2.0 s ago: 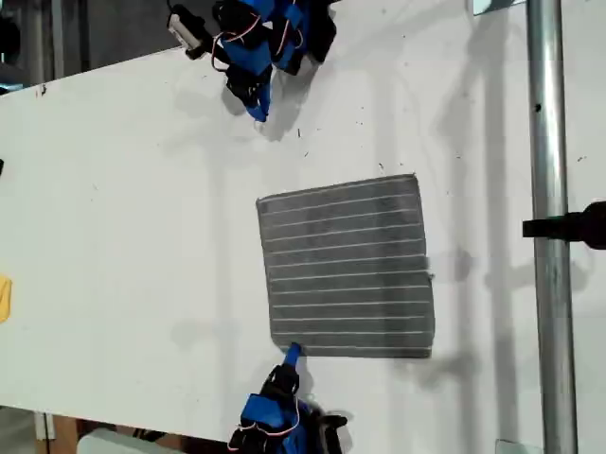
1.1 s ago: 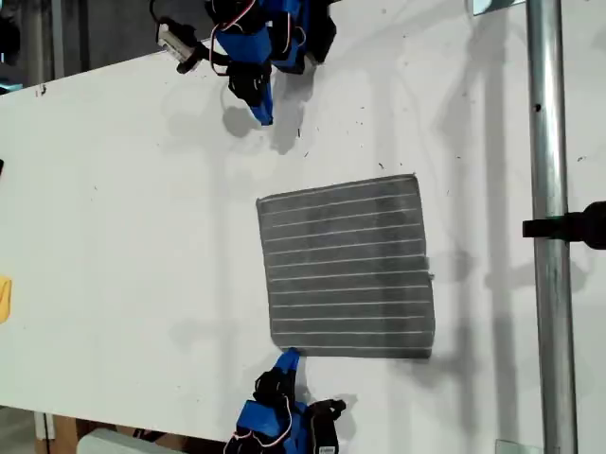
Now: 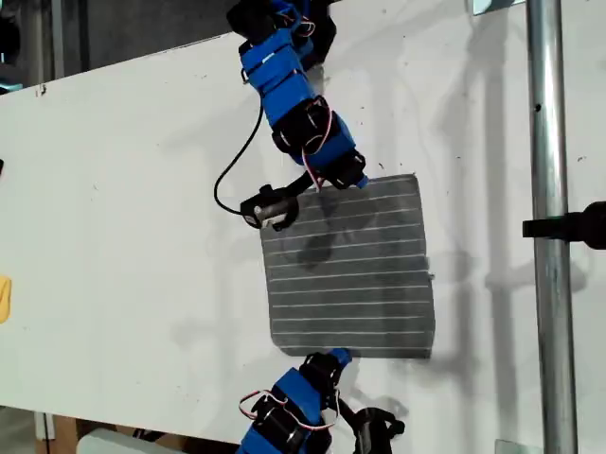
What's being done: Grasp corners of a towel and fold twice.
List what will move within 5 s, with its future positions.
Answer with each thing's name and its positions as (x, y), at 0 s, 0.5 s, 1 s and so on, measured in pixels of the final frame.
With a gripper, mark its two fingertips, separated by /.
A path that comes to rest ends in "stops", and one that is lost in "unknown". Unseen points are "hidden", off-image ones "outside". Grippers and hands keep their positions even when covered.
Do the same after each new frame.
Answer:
gray striped towel: (347, 270) (347, 270) (347, 270) (347, 273) (347, 273) (347, 274) (344, 274) (341, 275) (330, 275) (302, 275) (286, 276)
robot's left gripper: (347, 347)/(347, 347) (352, 344)/(352, 344) (353, 343)/(353, 343) (356, 342)/(356, 343) (386, 355)/(367, 374) (407, 349)/(386, 369) (416, 347)/(414, 350) (408, 345)/(408, 346) (355, 337)/(354, 337) (286, 335)/(285, 336) (268, 336)/(268, 337)
robot's right gripper: (353, 178)/(353, 178) (381, 179)/(402, 195) (383, 177)/(403, 191) (386, 187)/(386, 187) (386, 188)/(387, 188) (386, 191)/(387, 191) (387, 191)/(387, 191) (380, 195)/(381, 195) (356, 201)/(356, 202) (275, 213)/(275, 213) (264, 207)/(264, 207)

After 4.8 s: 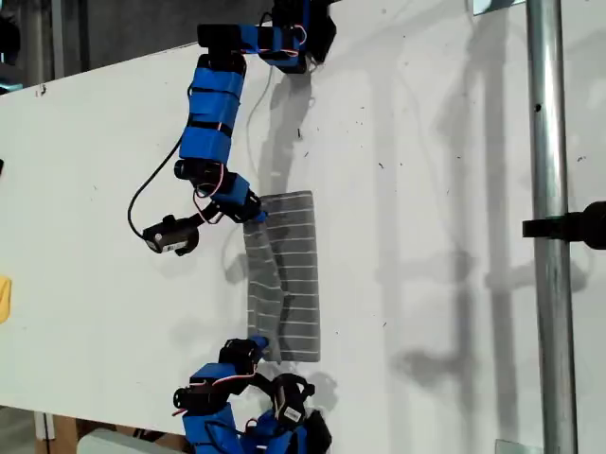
gray striped towel: (282, 277) (291, 275) (296, 277) (300, 276) (301, 277) (301, 277) (301, 277) (301, 277) (299, 271) (291, 234) (285, 163)
robot's left gripper: (266, 337)/(266, 338) (285, 336)/(285, 337) (303, 341)/(303, 343) (302, 352)/(304, 369) (330, 367)/(331, 382) (364, 405)/(360, 418) (372, 413)/(366, 423) (370, 408)/(364, 417) (370, 407)/(364, 417) (369, 407)/(363, 416) (367, 404)/(361, 412)
robot's right gripper: (255, 211)/(256, 211) (283, 195)/(284, 195) (298, 195)/(298, 196) (294, 175)/(313, 204) (283, 134)/(296, 170) (284, 111)/(289, 152) (283, 112)/(283, 152) (280, 162)/(282, 202) (280, 193)/(280, 203) (270, 155)/(270, 156) (254, 104)/(254, 105)

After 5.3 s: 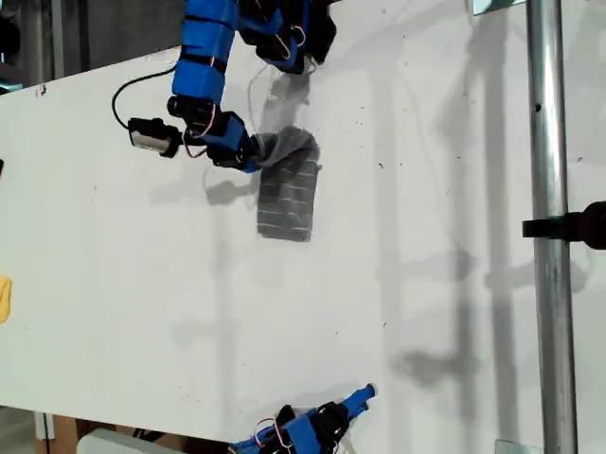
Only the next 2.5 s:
gray striped towel: (286, 185) (277, 219) stops
robot's left gripper: (366, 402)/(360, 411) (365, 399)/(359, 408) (358, 387)/(354, 395) (298, 338)/(298, 339) (277, 344)/(278, 346) (280, 344)/(279, 346)
robot's right gripper: (253, 160)/(253, 160) (212, 212)/(205, 225) (234, 150)/(232, 152) (268, 122)/(268, 123) (280, 118)/(277, 123) (272, 115)/(269, 120)

